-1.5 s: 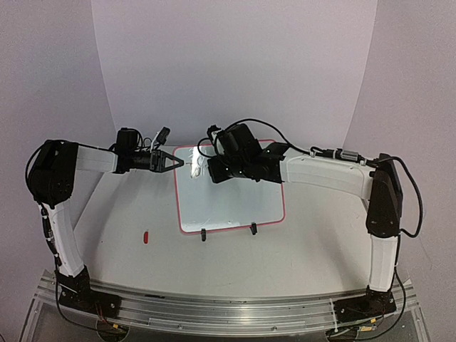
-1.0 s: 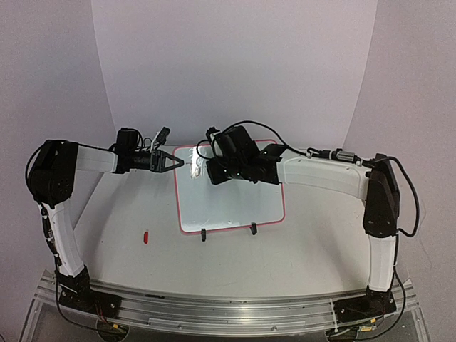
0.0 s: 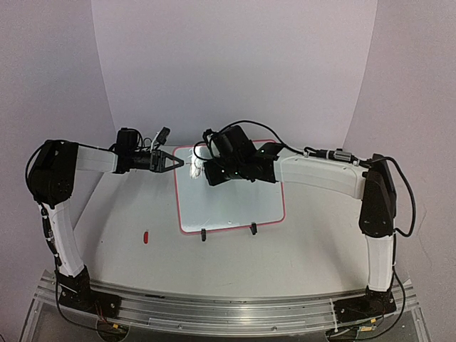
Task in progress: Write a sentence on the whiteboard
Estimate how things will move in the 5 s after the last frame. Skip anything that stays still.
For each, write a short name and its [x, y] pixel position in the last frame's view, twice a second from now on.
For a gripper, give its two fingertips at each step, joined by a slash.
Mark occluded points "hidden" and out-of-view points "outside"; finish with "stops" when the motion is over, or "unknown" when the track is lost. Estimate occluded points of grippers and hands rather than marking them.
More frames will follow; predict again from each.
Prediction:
robot's right gripper: [210, 170]/[211, 170] [210, 173]/[211, 173] [211, 173]/[212, 173] [213, 168]/[214, 168] [213, 164]/[214, 164] [213, 162]/[214, 161] [213, 160]/[214, 159] [213, 162]/[214, 161] [213, 164]/[214, 164] [214, 167]/[215, 166] [214, 169]/[215, 169]

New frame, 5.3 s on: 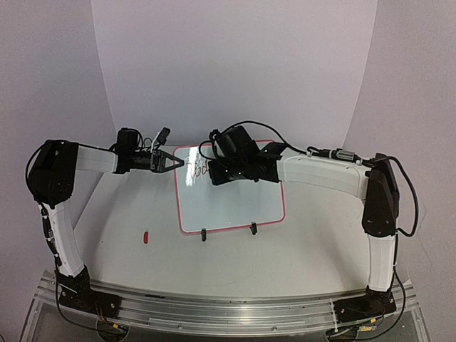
red whiteboard marker: [210, 170] [211, 171] [211, 172] [211, 172] [215, 171] [219, 168] [219, 166] [217, 166] [216, 165] [216, 167] [215, 169]

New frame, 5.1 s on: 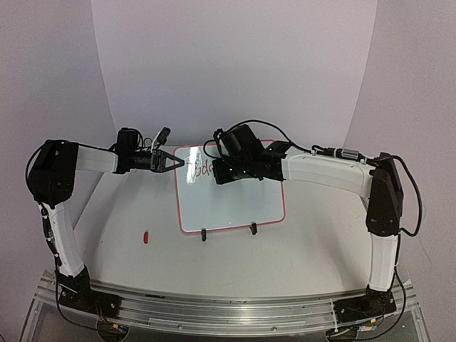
robot's right gripper: [218, 171]/[219, 170] [220, 171]/[221, 171] [222, 167]/[223, 167] [222, 165]/[223, 164] [221, 164]/[222, 164] [221, 165]/[222, 164] [222, 166]/[223, 166] [222, 168]/[223, 168] [224, 171]/[225, 171] [224, 170]/[225, 170] [216, 160]/[217, 160]

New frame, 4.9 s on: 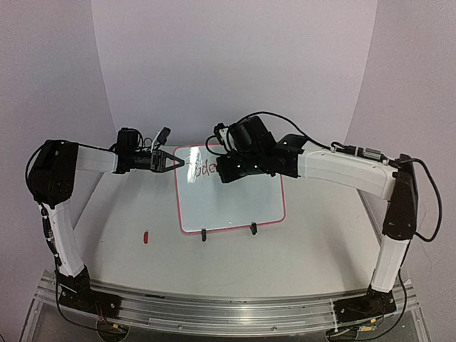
robot's right gripper: [218, 168]/[219, 168] [224, 161]/[225, 160] [226, 169]/[227, 168] [225, 166]/[226, 166] [225, 166]/[226, 166] [226, 164]/[227, 164] [226, 168]/[228, 168] [227, 170]/[228, 170] [229, 170]/[230, 170] [229, 166]/[230, 166] [228, 164]/[229, 163]

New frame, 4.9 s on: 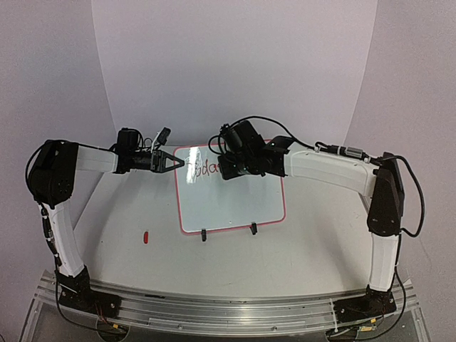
red whiteboard marker: [220, 165] [220, 163] [222, 166] [223, 170] [224, 173] [223, 175] [221, 175] [226, 171] [238, 169] [244, 168] [244, 167]
robot's right gripper: [228, 164]/[229, 164] [228, 162]/[229, 162] [229, 165]/[230, 165] [231, 171]/[232, 170] [230, 175]/[231, 174] [229, 178]/[230, 178] [224, 178]/[226, 177] [226, 178]/[227, 178] [241, 165]/[242, 165] [246, 166]/[247, 166] [242, 161]/[243, 161]

